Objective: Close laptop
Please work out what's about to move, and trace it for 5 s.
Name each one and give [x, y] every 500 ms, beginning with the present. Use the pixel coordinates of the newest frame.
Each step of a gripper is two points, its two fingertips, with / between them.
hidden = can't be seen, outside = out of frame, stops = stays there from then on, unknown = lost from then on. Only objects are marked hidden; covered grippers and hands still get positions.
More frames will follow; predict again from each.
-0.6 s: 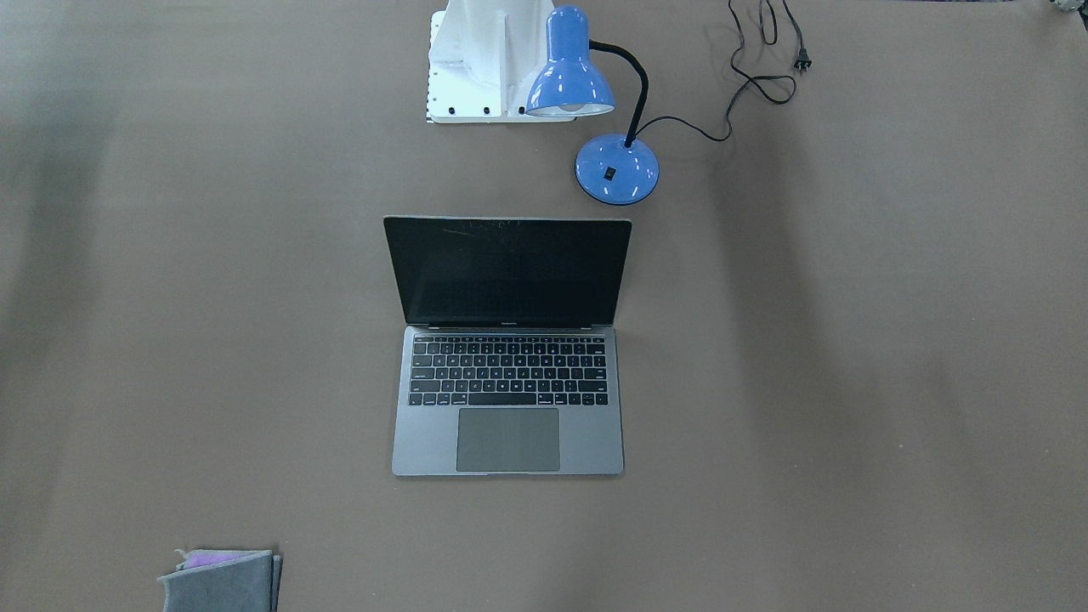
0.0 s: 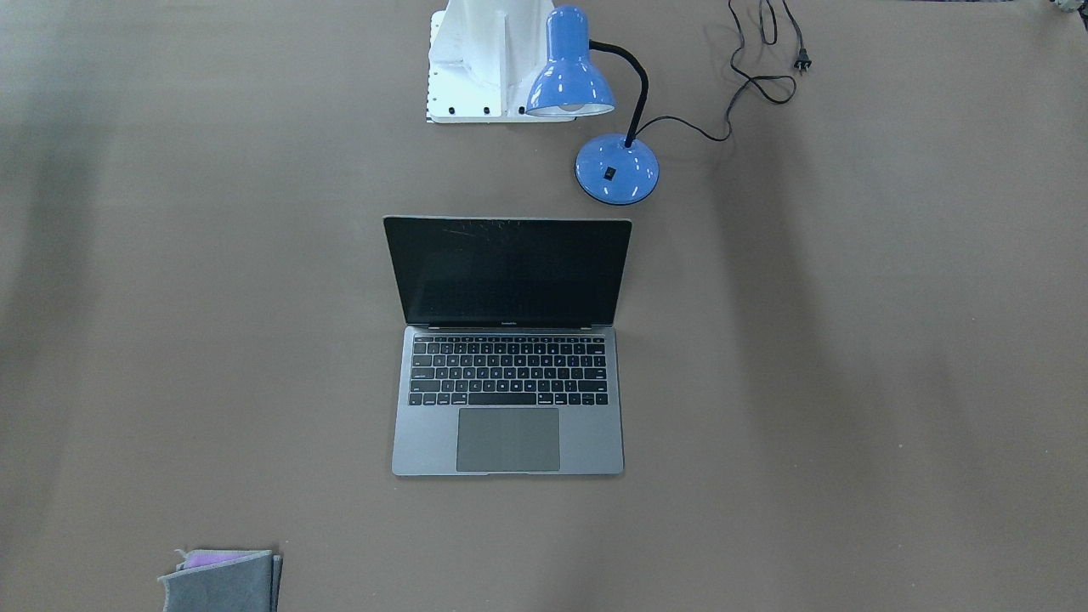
robot's left gripper: outside outside outside outside outside/[1052, 170] [914, 219]/[879, 216] [747, 224]/[746, 224] [644, 213]/[644, 213] [608, 208]/[608, 208] [598, 214]/[598, 214] [595, 239]/[595, 239]
robot's right gripper: outside outside outside outside outside [131, 196]/[77, 211] [284, 186]/[283, 186] [353, 169]/[353, 169] [372, 175]/[372, 175] [390, 199]/[390, 199] [415, 222]/[415, 222]

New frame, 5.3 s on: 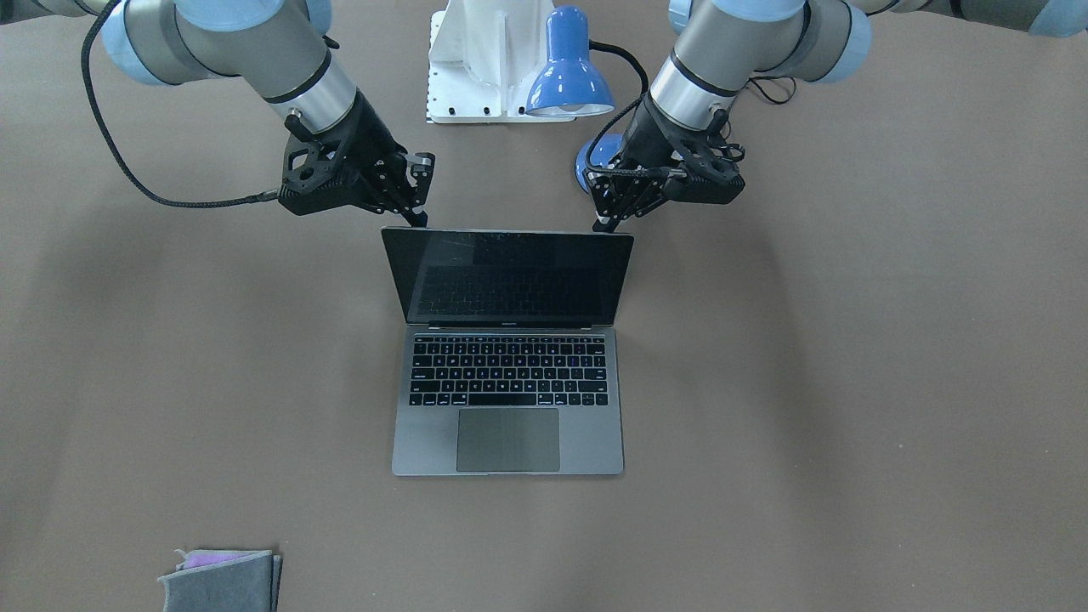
silver laptop: [508, 350] [508, 367] [508, 383] [508, 397] stops
robot's left gripper: [599, 249]/[599, 249] [598, 279]/[598, 279] [599, 315]/[599, 315] [591, 385]/[591, 385] [588, 437]/[588, 437] [588, 449]/[588, 449] [640, 382]/[640, 382] [886, 241]/[886, 241] outside outside outside
robot's right gripper: [422, 233]/[422, 233] [442, 282]/[442, 282] [448, 329]/[448, 329] [450, 378]/[450, 378] [441, 422]/[441, 422] [438, 425]/[438, 425] [327, 397]/[327, 397] outside outside outside outside

